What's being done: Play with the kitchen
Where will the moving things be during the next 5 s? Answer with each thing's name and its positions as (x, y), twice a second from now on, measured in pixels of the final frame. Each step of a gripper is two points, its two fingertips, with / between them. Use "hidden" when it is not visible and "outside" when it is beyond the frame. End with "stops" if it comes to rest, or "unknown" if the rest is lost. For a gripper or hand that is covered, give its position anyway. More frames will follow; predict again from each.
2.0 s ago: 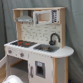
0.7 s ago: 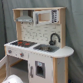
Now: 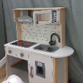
white oven door with window: (2, 74) (2, 74) (2, 74) (2, 74) (4, 74) (7, 75) (10, 75) (13, 74) (15, 73) (17, 72) (18, 72)
white robot gripper: outside outside outside outside outside (6, 75)/(6, 66) (10, 73)/(9, 66) (14, 72)/(14, 64) (17, 70)/(17, 63) (20, 69)/(19, 61) (17, 69)/(16, 61)

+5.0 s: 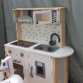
white robot gripper: (17, 69)/(16, 61) (13, 67)/(11, 59) (10, 65)/(7, 56) (7, 62)/(3, 53) (5, 61)/(1, 52) (5, 59)/(0, 52) (5, 58)/(0, 52) (5, 57)/(0, 52) (6, 56)/(0, 52) (7, 55)/(0, 52) (8, 54)/(1, 51)

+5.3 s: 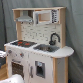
white robot gripper: (9, 53)/(1, 50) (10, 53)/(3, 51) (12, 53)/(5, 51) (13, 53)/(7, 51) (12, 52)/(8, 51) (11, 52)/(9, 51) (11, 52)/(8, 51) (11, 53)/(9, 50) (11, 53)/(9, 50) stops

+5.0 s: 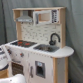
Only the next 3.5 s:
white robot gripper: (11, 53)/(9, 50) (10, 54)/(9, 50) (10, 54)/(9, 50) (10, 56)/(9, 48) (9, 57)/(6, 49) (7, 57)/(4, 49) (6, 58)/(2, 50) (4, 59)/(1, 50)

